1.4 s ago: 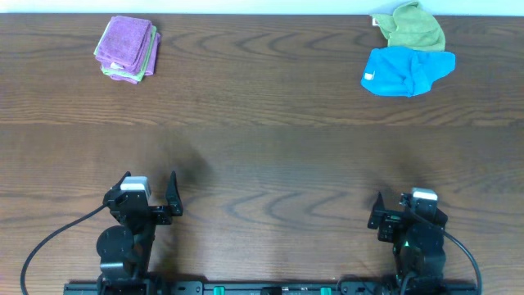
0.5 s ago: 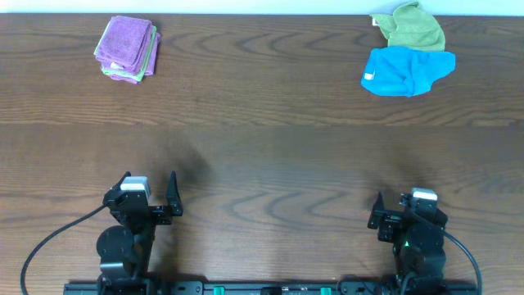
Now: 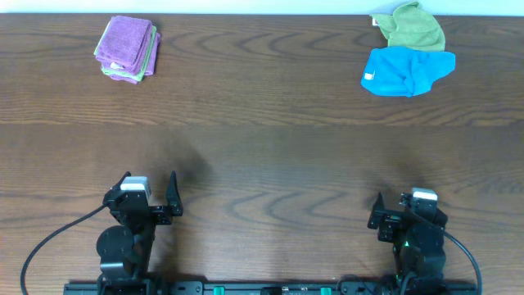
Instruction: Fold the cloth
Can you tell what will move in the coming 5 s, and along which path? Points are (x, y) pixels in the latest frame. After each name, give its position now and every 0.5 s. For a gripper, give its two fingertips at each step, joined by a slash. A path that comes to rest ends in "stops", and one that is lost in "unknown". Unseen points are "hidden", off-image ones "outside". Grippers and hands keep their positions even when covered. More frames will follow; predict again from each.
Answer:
blue cloth: (406, 71) (406, 71) (406, 71) (406, 71) (406, 71) (406, 71) (406, 71) (406, 71) (405, 71) (398, 76) (280, 105)
robot's right gripper: (380, 195)/(425, 201) (380, 194)/(425, 201) (380, 173)/(422, 181) (370, 133)/(409, 145) (413, 64)/(451, 78) (388, 74)/(418, 86) (397, 48)/(430, 61) (398, 63)/(425, 74) (413, 74)/(413, 74) (358, 62)/(358, 62) (282, 85)/(282, 85)

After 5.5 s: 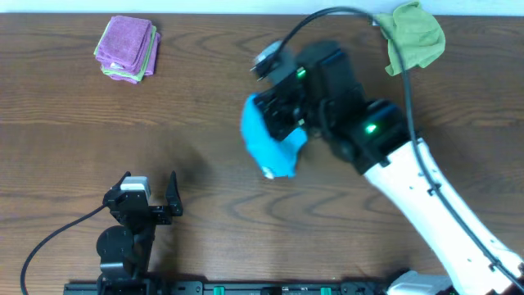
blue cloth: (273, 137) (264, 150) (287, 158) (293, 158) stops
robot's left gripper: (132, 173)/(173, 174) (132, 173)/(173, 174) (132, 173)/(173, 174) (132, 173)/(173, 174) (132, 173)/(173, 174) (132, 173)/(173, 174) (132, 173)/(173, 174) (132, 173)/(173, 174) (145, 174)/(181, 175) (194, 187)/(202, 182) (224, 189)/(245, 176)
robot's right gripper: (247, 107)/(247, 107) (288, 101)/(293, 99) (295, 124)/(328, 115) (255, 180)/(271, 158) (249, 200)/(260, 179) (256, 184)/(256, 184) (231, 136)/(231, 136) (251, 157)/(272, 136) (315, 195)/(348, 176) (353, 224)/(398, 201) (356, 207)/(406, 187)

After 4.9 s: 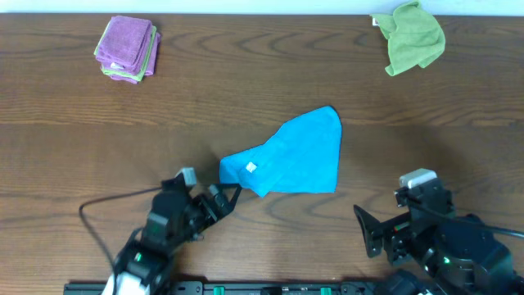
blue cloth: (293, 157) (293, 157) (293, 157) (293, 157) (293, 157) (293, 157) (293, 157) (290, 156) (275, 148) stops
robot's left gripper: (220, 198)/(239, 186) (244, 182)/(266, 167) (246, 179)/(264, 167) (246, 182)/(264, 170) (247, 188)/(266, 174) (249, 175)/(263, 163) (254, 169)/(258, 166) (250, 164)/(250, 164) (195, 103)/(209, 87) (197, 143)/(212, 135) (211, 122)/(211, 122)
robot's right gripper: (356, 208)/(405, 187) (358, 205)/(407, 187) (357, 204)/(405, 187) (354, 202)/(401, 185) (354, 202)/(402, 185) (355, 203)/(403, 186) (355, 203)/(402, 186) (355, 203)/(402, 186) (347, 186)/(395, 171) (352, 136)/(352, 136) (334, 150)/(334, 150)

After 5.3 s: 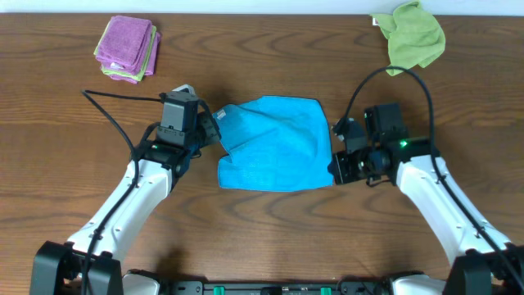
robot's left gripper: (211, 121)/(211, 121) (218, 119)/(218, 119) (218, 119)/(219, 119) (220, 120)/(221, 120) (221, 119)/(222, 119) (219, 116)/(219, 116) (218, 90)/(219, 90) (222, 111)/(223, 111) (226, 119)/(227, 119) (220, 107)/(220, 107) (214, 94)/(215, 94)
robot's right gripper: (328, 170)/(328, 170) (326, 173)/(326, 173) (326, 173)/(326, 173) (327, 176)/(327, 176) (323, 181)/(323, 181) (326, 190)/(326, 190) (333, 203)/(333, 203) stops

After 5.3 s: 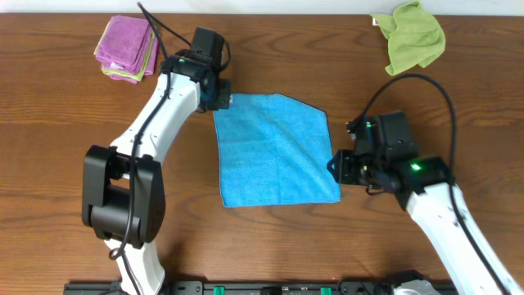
robot's left gripper: (217, 102)/(217, 102) (236, 159)/(236, 159) (232, 181)/(233, 181) (229, 198)/(230, 198) (231, 195)/(231, 195) (222, 206)/(222, 206) stops
robot's right gripper: (329, 166)/(339, 167) (340, 132)/(360, 136) (328, 120)/(344, 124) (324, 125)/(339, 131) (317, 128)/(333, 133) (311, 130)/(327, 136) (302, 117)/(316, 121) (302, 63)/(313, 63) (316, 67)/(323, 73) (304, 101)/(319, 108) (287, 104)/(300, 108)

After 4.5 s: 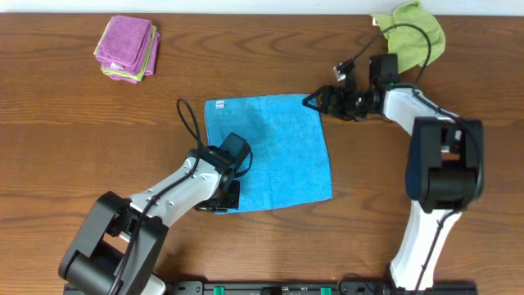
robot's left gripper: (222, 203)/(223, 204) (222, 203)/(223, 203) (222, 203)/(223, 204) (221, 201)/(222, 201) (223, 197)/(223, 197) (225, 194)/(225, 194) (225, 194)/(226, 194) (216, 202)/(226, 202) (216, 213)/(227, 208) (224, 210)/(224, 210) (224, 210)/(224, 210)
robot's right gripper: (304, 101)/(319, 108) (287, 104)/(300, 108) (279, 65)/(290, 62) (311, 44)/(320, 52) (339, 72)/(350, 73) (362, 98)/(379, 94) (329, 166)/(348, 164) (332, 168)/(354, 165) (332, 167)/(354, 165) (332, 167)/(354, 165) (323, 180)/(343, 178)

